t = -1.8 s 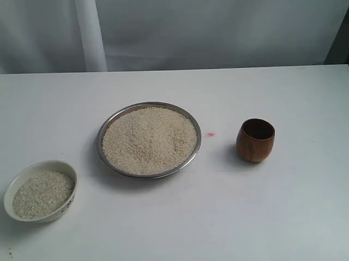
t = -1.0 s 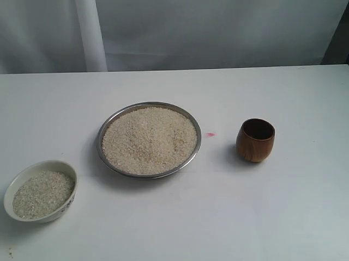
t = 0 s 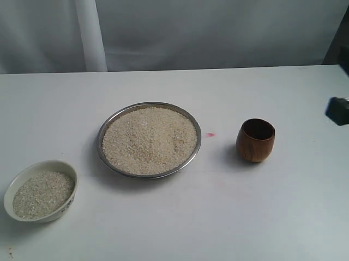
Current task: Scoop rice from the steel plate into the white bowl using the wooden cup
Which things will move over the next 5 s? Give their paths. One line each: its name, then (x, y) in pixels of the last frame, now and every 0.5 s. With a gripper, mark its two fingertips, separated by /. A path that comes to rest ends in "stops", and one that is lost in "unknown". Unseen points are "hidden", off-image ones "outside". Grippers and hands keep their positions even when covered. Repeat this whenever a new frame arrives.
robot's right gripper: (345, 54)/(345, 54) (280, 115)/(280, 115) (271, 153)/(271, 153) (267, 159)/(267, 159) (247, 167)/(290, 152) (245, 167)/(291, 153) (239, 162)/(282, 150) (227, 131)/(269, 120) (227, 141)/(268, 130) (225, 139)/(265, 128) (224, 139)/(264, 128)

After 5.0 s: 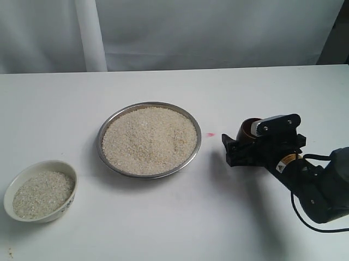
wooden cup: (254, 139) (253, 139) (255, 128) (271, 80) (285, 57) (230, 59) (187, 66) hidden hidden hidden hidden
robot's right gripper: (224, 139)/(264, 128) (230, 140)/(259, 132) (230, 135)/(259, 127) (251, 83)/(287, 68) (262, 79)/(290, 46) (208, 70)/(222, 33) (186, 98)/(180, 65) (186, 110)/(169, 83) (178, 113)/(159, 88) (174, 110)/(155, 86) (178, 110)/(160, 86)

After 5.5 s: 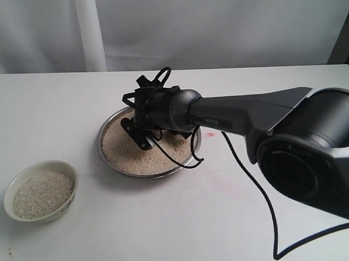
wooden cup: hidden (156, 116) (156, 121) (156, 127) (156, 130) (149, 123) (140, 110) (109, 98) (74, 102) (75, 132) hidden
robot's right gripper: (179, 118)/(160, 96) (169, 126)/(148, 104) (168, 134)/(149, 110) (162, 144)/(146, 117) (161, 150)/(151, 120) (147, 149)/(149, 120) (134, 136)/(139, 108) (114, 117)/(121, 87) (45, 119)/(51, 75) (75, 158)/(72, 119) (67, 162)/(51, 125)

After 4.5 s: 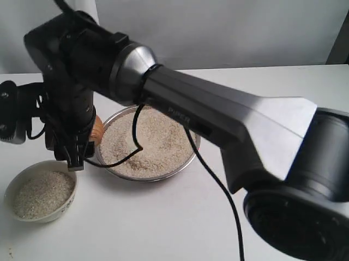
wooden cup: (75, 132) hidden hidden (60, 135) (58, 128) (56, 123) (55, 118) (53, 121) (50, 125) (49, 128) (113, 70)
robot's right gripper: (75, 158)/(72, 119) (67, 162)/(51, 125) (71, 155)/(46, 123) (73, 148)/(42, 120) (70, 139)/(36, 114) (69, 132)/(30, 110) (70, 124)/(31, 104) (60, 127)/(18, 108) (60, 120)/(17, 101) (68, 155)/(42, 122) (86, 133)/(78, 93)

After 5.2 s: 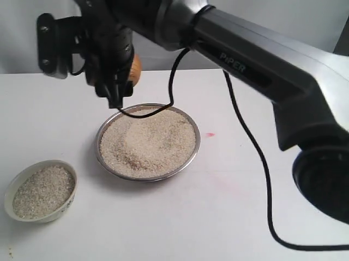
wooden cup: (113, 70) (162, 88) hidden hidden (157, 123) (151, 129) (145, 135) (139, 141) (125, 127) (109, 115) (84, 121)
steel plate of rice: (148, 142) (148, 142) (148, 142) (148, 142) (148, 142) (144, 146) (139, 149) (135, 153) stops
robot's right gripper: (115, 96)/(112, 57) (169, 101)/(161, 70) (177, 107)/(166, 79) (180, 127)/(169, 101) (166, 137)/(152, 111) (158, 145)/(143, 119) (145, 159)/(136, 130) (135, 165)/(136, 137) (125, 158)/(126, 130) (108, 139)/(110, 111) (80, 147)/(79, 111)

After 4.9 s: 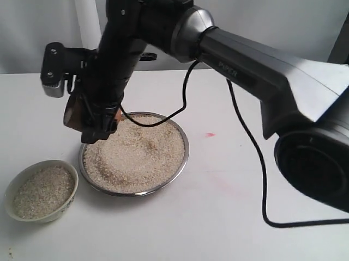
wooden cup: (93, 113) (50, 151) hidden hidden (53, 142) (53, 142) (48, 138) (48, 139) (53, 148) hidden (169, 119)
robot's right gripper: (87, 141)/(87, 107) (54, 176)/(46, 133) (53, 158)/(45, 115) (73, 161)/(58, 124) (68, 162)/(43, 130) (69, 149)/(38, 120) (66, 151)/(30, 127) (62, 143)/(24, 119) (62, 143)/(55, 99) (122, 89)/(120, 47) (178, 126)/(165, 94)

